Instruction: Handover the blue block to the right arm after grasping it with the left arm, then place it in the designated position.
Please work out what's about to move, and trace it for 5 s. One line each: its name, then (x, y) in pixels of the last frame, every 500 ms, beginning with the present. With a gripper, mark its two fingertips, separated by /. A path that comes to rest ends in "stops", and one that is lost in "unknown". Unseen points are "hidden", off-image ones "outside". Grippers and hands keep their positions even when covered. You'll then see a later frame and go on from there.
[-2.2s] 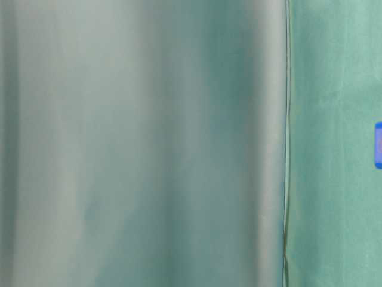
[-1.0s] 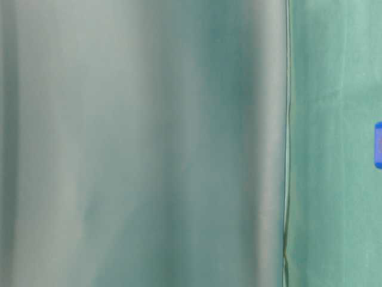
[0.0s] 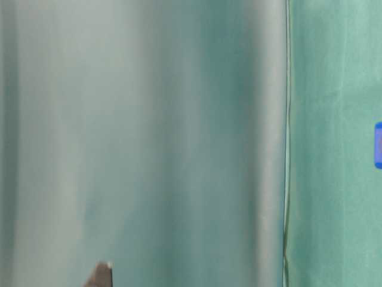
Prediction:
left gripper: (91, 280)/(106, 263) (88, 183)/(105, 178) (122, 144)/(129, 146) (172, 143)/(172, 143) (209, 142)/(207, 139) (209, 142)/(206, 139) (222, 140)/(218, 138) (289, 140)/(285, 139) (356, 139)/(353, 140) (381, 140)/(380, 141) (381, 142)/(381, 144)

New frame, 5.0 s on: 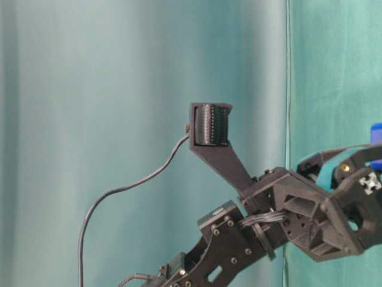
blue block: (378, 146) (378, 147) (318, 149) (221, 153) (113, 157) (88, 158) (88, 158) (85, 160) (74, 171) (56, 192) (56, 194)
left gripper: (381, 142)/(381, 143) (381, 143)/(381, 144) (340, 143)/(326, 145) (242, 146)/(234, 149) (129, 150)/(131, 154) (102, 151)/(106, 155) (102, 151)/(106, 155) (99, 152)/(104, 157) (84, 162)/(92, 166) (62, 181)/(75, 183) (61, 182)/(75, 185)

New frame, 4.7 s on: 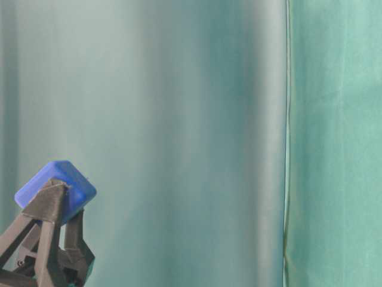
right gripper: outside outside outside outside outside outside outside outside outside (81, 37)/(7, 50) (85, 127)/(10, 143)

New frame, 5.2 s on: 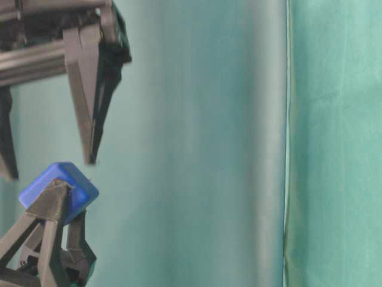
blue block: (58, 195) (56, 196) (57, 196) (58, 196) (59, 197) (57, 198) (56, 198) (68, 167) (65, 149) (63, 146) (48, 133)
left gripper: (65, 182)/(78, 185) (61, 184)/(76, 186) (63, 184)/(77, 186) (64, 184)/(77, 186) (65, 184)/(79, 186) (62, 185)/(76, 188) (55, 198)/(77, 193) (40, 231)/(68, 216) (37, 240)/(66, 224) stops
right gripper: (90, 163)/(14, 179) (90, 210)/(13, 226) (92, 210)/(16, 225) (94, 210)/(20, 224) (95, 210)/(22, 224) (92, 212)/(19, 226) (91, 212)/(20, 226) (99, 173)/(39, 190) (89, 156)/(38, 171) (68, 157)/(38, 167) (28, 152)/(34, 154)

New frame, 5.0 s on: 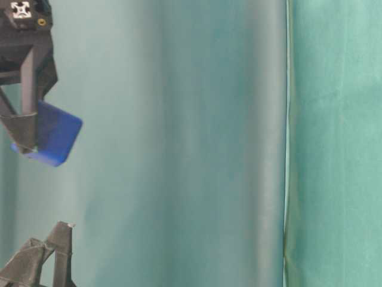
blue block: (48, 133) (57, 130) (57, 130) (57, 130) (61, 129) (85, 120) (122, 99) (127, 94) (142, 92) (204, 106) (294, 131)
right gripper: (27, 152)/(33, 154) (38, 151)/(41, 154) (38, 151)/(42, 154) (38, 151)/(41, 154) (42, 150)/(46, 152) (70, 143)/(73, 142) (115, 123)/(117, 120) (121, 119)/(122, 116) (137, 117)/(137, 115) (203, 132)/(196, 128) (300, 159)/(282, 151)

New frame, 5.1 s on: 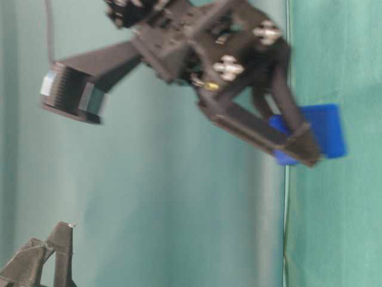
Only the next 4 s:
blue block: (308, 135) (361, 154) (376, 163) (377, 160) (379, 149) (380, 139) (381, 135) stops
right gripper: (315, 164)/(295, 155) (370, 185)/(356, 173) (381, 193)/(381, 180) (376, 192)/(372, 179) (360, 189)/(348, 176) (345, 186)/(323, 173) (258, 163)/(246, 152) (155, 125)/(156, 119) (99, 97)/(110, 91)

